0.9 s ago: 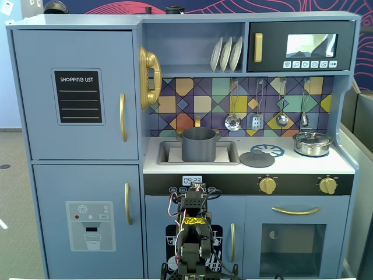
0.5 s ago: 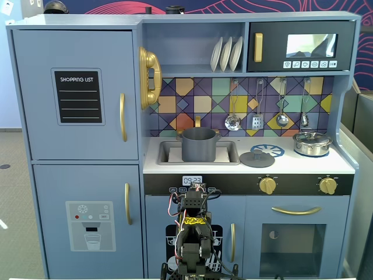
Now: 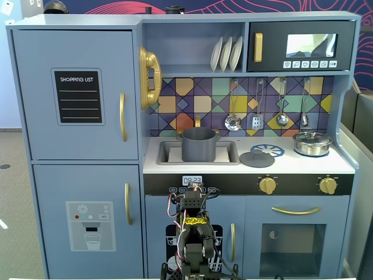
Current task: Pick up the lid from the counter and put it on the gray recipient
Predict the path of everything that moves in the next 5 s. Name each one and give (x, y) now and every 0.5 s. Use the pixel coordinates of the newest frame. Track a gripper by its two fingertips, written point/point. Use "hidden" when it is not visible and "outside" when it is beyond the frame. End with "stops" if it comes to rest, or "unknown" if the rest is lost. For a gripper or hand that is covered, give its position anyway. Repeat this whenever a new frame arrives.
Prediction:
gray pot lid: (257, 159) (257, 159) (257, 159) (257, 159) (257, 159) (257, 159) (257, 159) (257, 159) (258, 160) (256, 155) (245, 134)
black robot gripper: (194, 202)/(198, 202) (195, 190)/(199, 190) (219, 173)/(223, 173) (228, 156)/(233, 156) (249, 146)/(252, 146) (252, 152)/(259, 152) (249, 152)/(264, 154) (253, 152)/(268, 155) (256, 153)/(264, 154) (254, 148)/(261, 149) (241, 127)/(248, 128)

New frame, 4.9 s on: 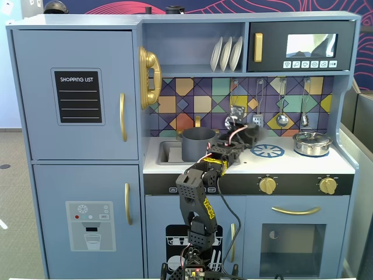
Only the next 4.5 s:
gray pot lid: (249, 135) (226, 130) (203, 125) (199, 126) (200, 128) (200, 131) stops
black robot gripper: (246, 128)/(252, 129) (223, 123)/(230, 124) (200, 118)/(207, 118) (196, 119)/(203, 119) (197, 122)/(204, 122) (198, 124)/(204, 124) (196, 125)/(203, 125) (183, 122)/(203, 122) (181, 130)/(203, 131) (191, 176)/(201, 177)

